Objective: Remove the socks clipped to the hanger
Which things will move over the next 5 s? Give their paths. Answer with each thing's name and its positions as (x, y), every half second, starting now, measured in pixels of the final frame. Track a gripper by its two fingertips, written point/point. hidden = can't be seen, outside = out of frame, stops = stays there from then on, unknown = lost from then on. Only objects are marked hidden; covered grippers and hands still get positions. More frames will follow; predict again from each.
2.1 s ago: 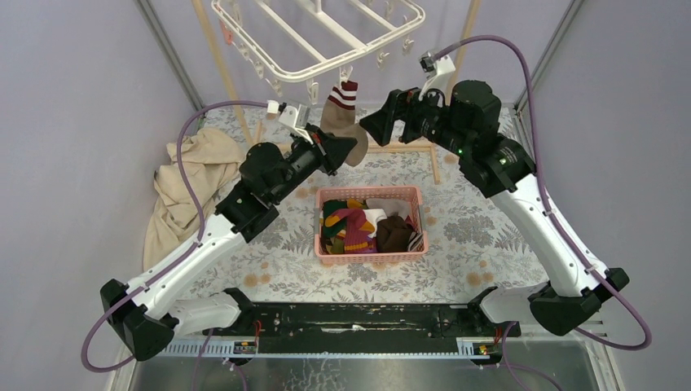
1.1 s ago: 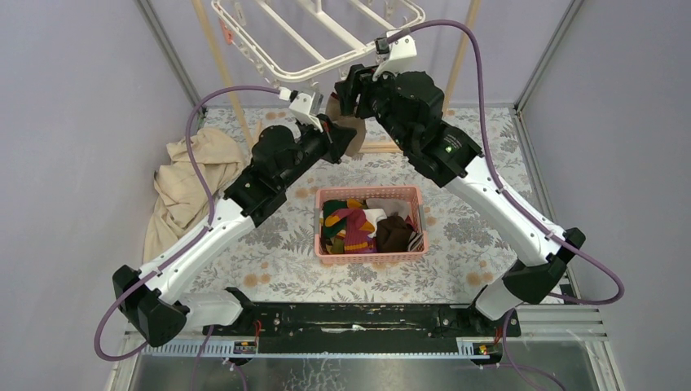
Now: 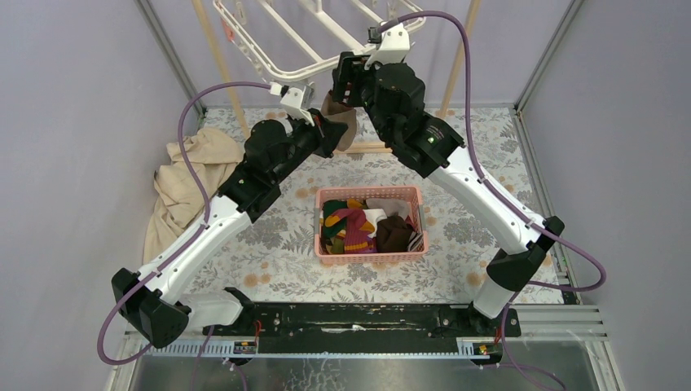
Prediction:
tan sock with striped cuff: (341, 113) (341, 113) (340, 113) (339, 113) (340, 116) (341, 124) (339, 144) (342, 164) (364, 190) (388, 222) (390, 224)
robot's left gripper: (344, 123)/(344, 123) (345, 123)/(345, 123) (344, 122)/(344, 122) (343, 122)/(343, 122) (344, 123)/(344, 123) (343, 123)/(343, 123) (343, 124)/(343, 124) (348, 137)/(348, 137) (373, 190)/(373, 190) (383, 220)/(390, 222) (370, 213)/(394, 218)
robot's right gripper: (335, 71)/(366, 70) (332, 70)/(367, 69) (332, 72)/(368, 70) (328, 70)/(364, 69) (331, 67)/(359, 66) (340, 64)/(345, 64) (326, 76)/(360, 74) (371, 99)/(410, 99) (421, 153)/(458, 154) (429, 192)/(463, 193) (421, 213)/(454, 211)

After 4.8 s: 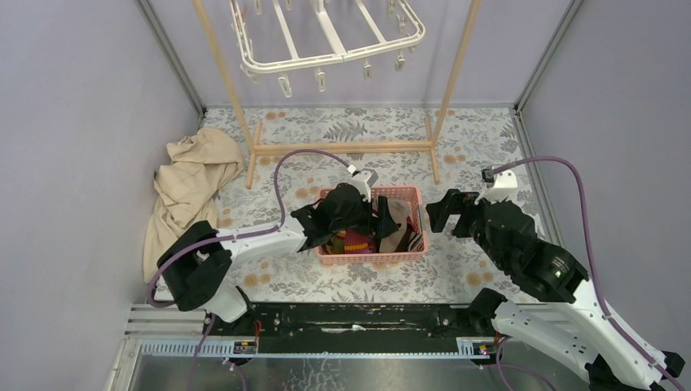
tan sock with striped cuff: (392, 225) (387, 223) (381, 223) (379, 211) (377, 202) stops
pink basket of socks: (370, 225) (370, 225) (370, 225) (368, 216) (366, 209) stops
robot's left gripper: (376, 221)/(397, 226) (335, 199)/(362, 201) (293, 211)/(320, 204) (307, 210)/(331, 203) (309, 184)/(331, 177) (297, 171)/(323, 163) (263, 190)/(292, 182) (255, 195)/(284, 192) (249, 193)/(278, 191) (246, 185)/(273, 182) (247, 182)/(274, 181)
robot's right gripper: (428, 205)/(461, 204) (405, 233)/(434, 229) (389, 233)/(416, 230) (371, 226)/(398, 223) (369, 198)/(396, 198) (377, 187)/(406, 185) (431, 200)/(464, 200) (452, 207)/(484, 211) (461, 201)/(492, 209) (459, 190)/(490, 198) (455, 190)/(485, 195)

